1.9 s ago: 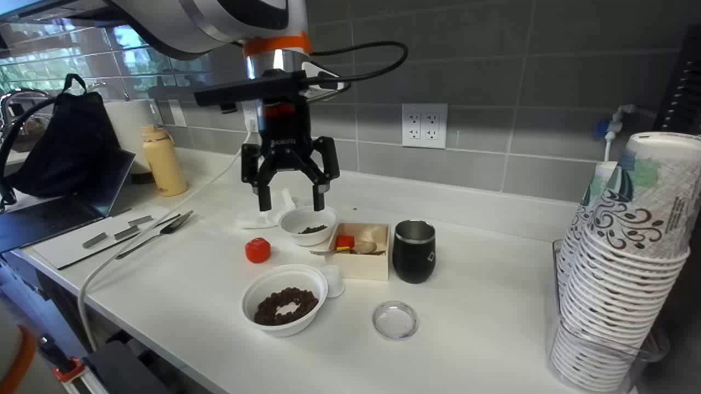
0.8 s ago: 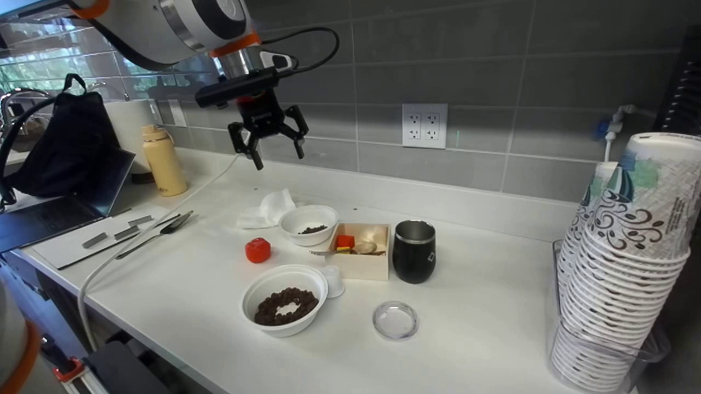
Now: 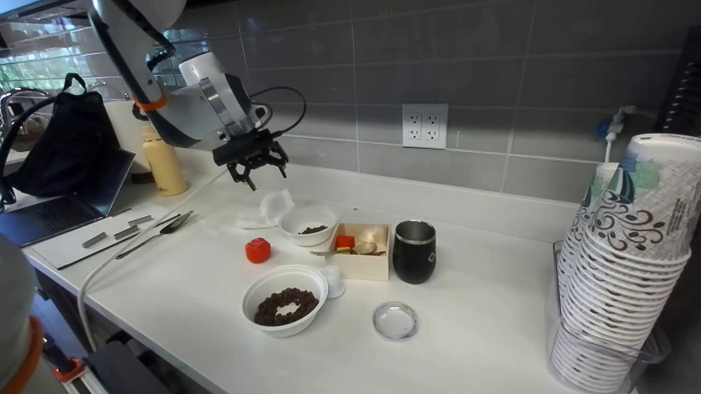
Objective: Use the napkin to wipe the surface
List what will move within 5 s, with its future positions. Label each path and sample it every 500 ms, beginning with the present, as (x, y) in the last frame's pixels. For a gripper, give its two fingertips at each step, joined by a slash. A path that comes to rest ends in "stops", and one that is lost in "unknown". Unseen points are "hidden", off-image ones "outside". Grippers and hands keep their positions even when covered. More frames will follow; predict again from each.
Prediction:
white napkin: (266, 211) (266, 211) (275, 209) (271, 207) (249, 220) (225, 237) (211, 268) (197, 299) (196, 318) (225, 296) (224, 267)
white bowl with brown cereal: (285, 299) (285, 299) (285, 299) (285, 299) (285, 299) (285, 299) (284, 299) (283, 299) (287, 297) (300, 290) (303, 287)
small white cup: (332, 281) (332, 281) (332, 281) (332, 281) (332, 281) (332, 281) (332, 281) (332, 281) (334, 281) (342, 279) (348, 280)
gripper: (284, 177)/(256, 189) (284, 200)/(258, 211) (283, 206)/(270, 212) (270, 198)/(269, 198) (255, 212)/(254, 212) (221, 232)/(220, 232) (197, 262)/(196, 262) (177, 302)/(176, 301) (200, 323)/(199, 323) (233, 295)/(233, 294) (234, 267)/(233, 267)

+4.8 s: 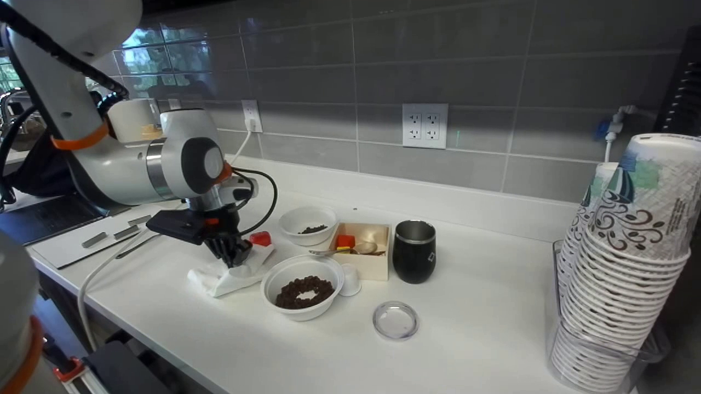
white napkin: (230, 271) (216, 260) (212, 274) (231, 303) (263, 306) (267, 270) (239, 257) (245, 277) (250, 275) (252, 261) (241, 269)
red tomato: (259, 243) (252, 235) (249, 238) (246, 242) (241, 243) (240, 243) (226, 239) (227, 243) (227, 245) (227, 245) (216, 246)
white bowl with brown cereal: (302, 287) (303, 287) (303, 287) (304, 287) (331, 290) (340, 291) stops
small white cup: (348, 280) (348, 280) (348, 280) (349, 280) (369, 280) (381, 283) stops
gripper: (237, 274)/(236, 274) (219, 260)/(219, 260) (215, 273)/(214, 272) (239, 302)/(239, 302) (272, 305)/(271, 304) (271, 271)/(270, 271) (242, 259)/(241, 258) (241, 279)/(240, 279) (276, 284)/(275, 283) (273, 262)/(273, 262) (229, 259)/(228, 258)

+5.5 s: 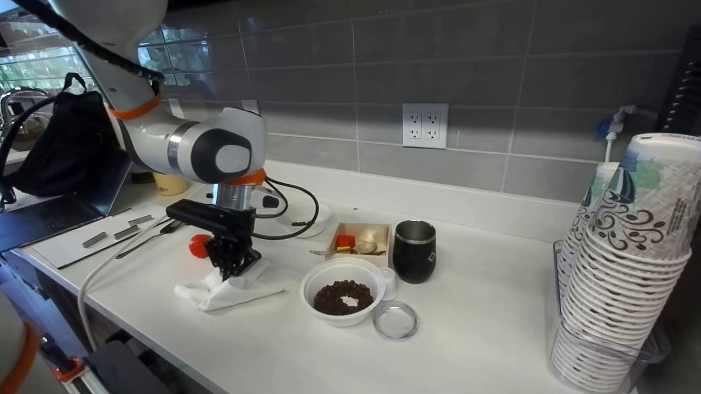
white napkin: (225, 288) (248, 290) (233, 274) (202, 283) (207, 305) (232, 313) (206, 321) (177, 329) (185, 328) (226, 318) (237, 264)
gripper: (228, 289)/(227, 288) (258, 296)/(257, 296) (234, 270)/(233, 269) (199, 285)/(198, 284) (206, 315)/(205, 315) (235, 318)/(234, 318) (212, 288)/(211, 288) (171, 314)/(170, 314) (179, 346)/(178, 345) (228, 319)/(226, 319) (236, 248)/(235, 248)

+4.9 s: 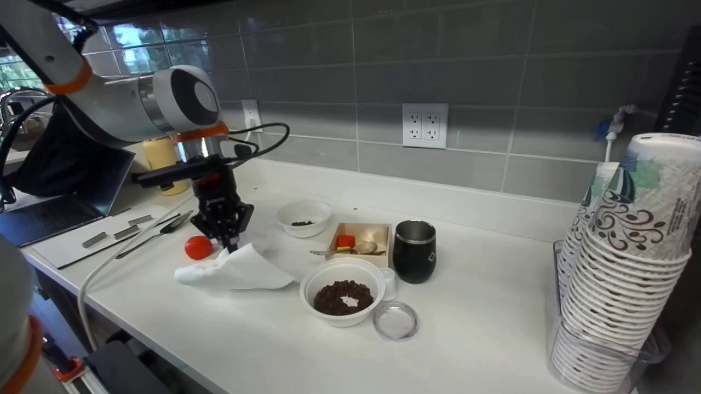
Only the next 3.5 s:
white napkin: (235, 269) (248, 228) (245, 208) (252, 206) (249, 205) (247, 205) (244, 219) (241, 230)
gripper: (234, 257)/(233, 257) (242, 208)/(241, 208) (230, 187)/(229, 188) (239, 186)/(238, 186) (233, 187)/(232, 188) (232, 186)/(231, 187) (258, 185)/(240, 191) (243, 182)/(211, 193)

